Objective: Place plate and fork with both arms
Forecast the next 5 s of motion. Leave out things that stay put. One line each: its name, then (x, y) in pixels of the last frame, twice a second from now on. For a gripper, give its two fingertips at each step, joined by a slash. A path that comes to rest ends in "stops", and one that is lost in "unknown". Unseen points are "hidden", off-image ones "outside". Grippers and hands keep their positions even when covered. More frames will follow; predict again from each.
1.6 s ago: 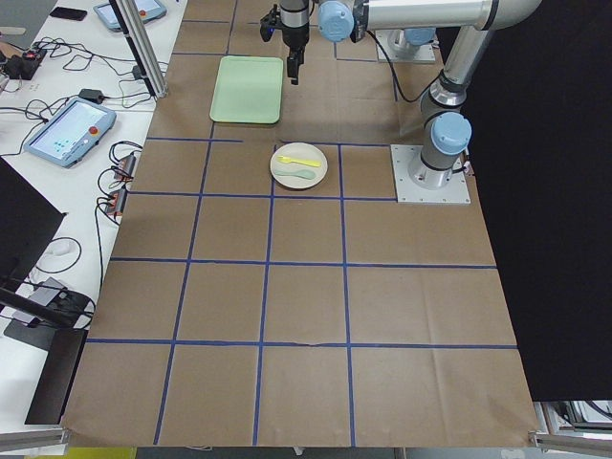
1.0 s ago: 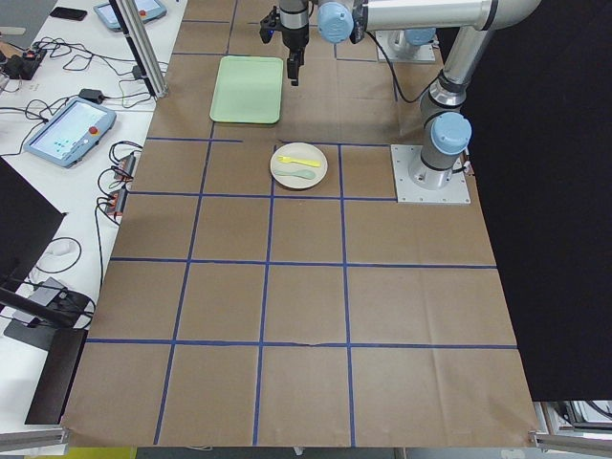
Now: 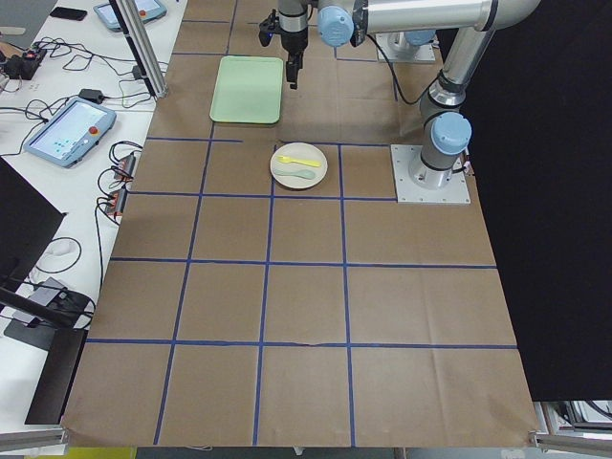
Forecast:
white round plate: (298, 165) (298, 165) (298, 165) (298, 165) (298, 165) (298, 165) (298, 165) (298, 165) (298, 164) (283, 137) (269, 111)
yellow plastic fork: (298, 161) (298, 161) (298, 161) (298, 161) (298, 161) (298, 161) (298, 161) (298, 161) (298, 159) (284, 133) (270, 107)
pale green spoon: (295, 174) (295, 174) (295, 174) (295, 174) (295, 174) (295, 174) (295, 174) (295, 174) (295, 173) (280, 145) (266, 118)
robot's left gripper: (294, 88)/(299, 69) (295, 99)/(299, 79) (293, 125)/(297, 104) (295, 164)/(299, 142) (299, 193)/(301, 169) (299, 198)/(300, 174) (298, 198)/(298, 176) (299, 189)/(299, 185) (299, 187)/(299, 186) (289, 168)/(289, 167) (274, 130)/(274, 129)

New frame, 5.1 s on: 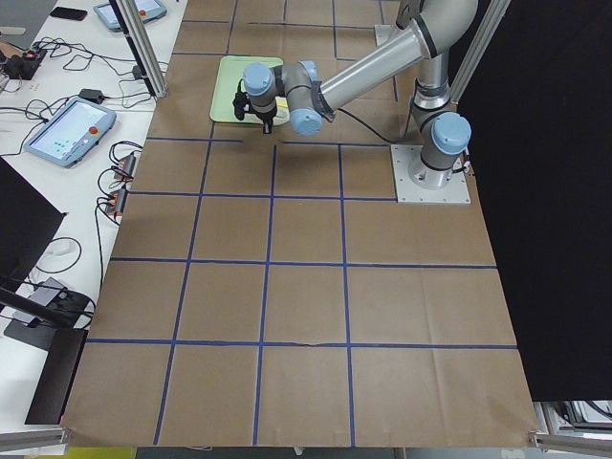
white round plate: (267, 107) (250, 92) stops
yellow plastic fork: (268, 103) hidden hidden hidden hidden hidden (250, 87) stops
pale green spoon: (264, 114) hidden hidden hidden hidden hidden (245, 96) stops
robot's left gripper: (271, 125)/(271, 124) (252, 106)/(252, 105) (244, 106)/(244, 106) (243, 106)/(243, 105) (245, 107)/(245, 107) (245, 111)/(247, 97) (252, 103)/(255, 83) (282, 90)/(286, 72) (303, 87)/(305, 68) stops
robot's right gripper: outside outside outside outside outside outside outside outside outside (257, 25)/(260, 11) (248, 50)/(252, 36)

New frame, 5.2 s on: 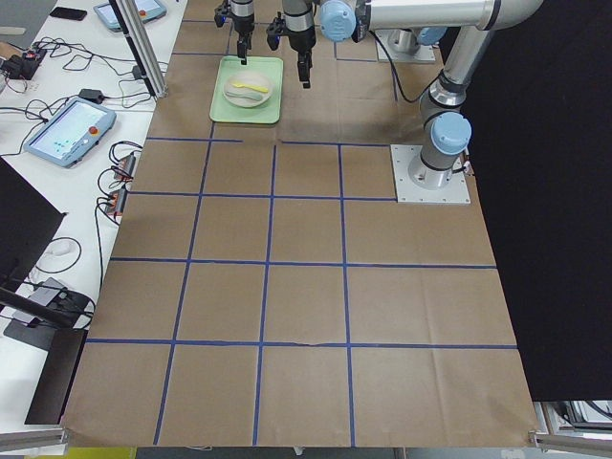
yellow plastic fork: (250, 87) (250, 87) (250, 87) (250, 87) (250, 87) (250, 87) (250, 87) (249, 87) (249, 80) (252, 66) (253, 55)
robot's right gripper: (245, 61)/(250, 46) (244, 77)/(248, 64) (247, 82)/(249, 73) (249, 84)/(250, 77) (250, 88)/(252, 81) (250, 89)/(252, 83) (250, 89)/(252, 84) (250, 88)/(251, 85) (248, 83)/(249, 81) (251, 70)/(252, 67) (255, 56)/(255, 53)

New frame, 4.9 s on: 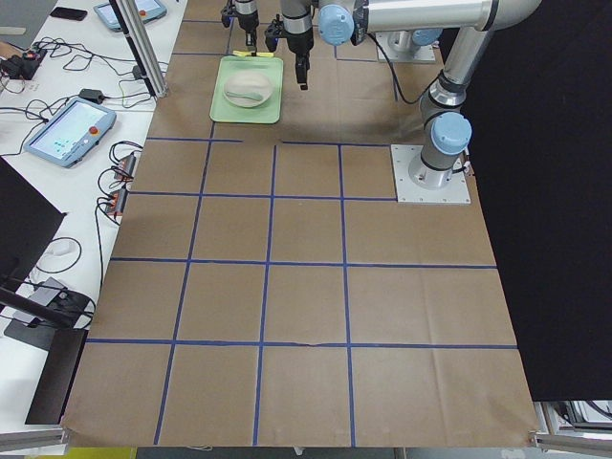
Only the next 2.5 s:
yellow plastic fork: (253, 54) (251, 61) (250, 66) stops
robot's right gripper: (254, 57)/(255, 54) (252, 65)/(252, 62) (251, 68)/(251, 65) (248, 61)/(250, 49) (261, 26)/(262, 12) (286, 5)/outside

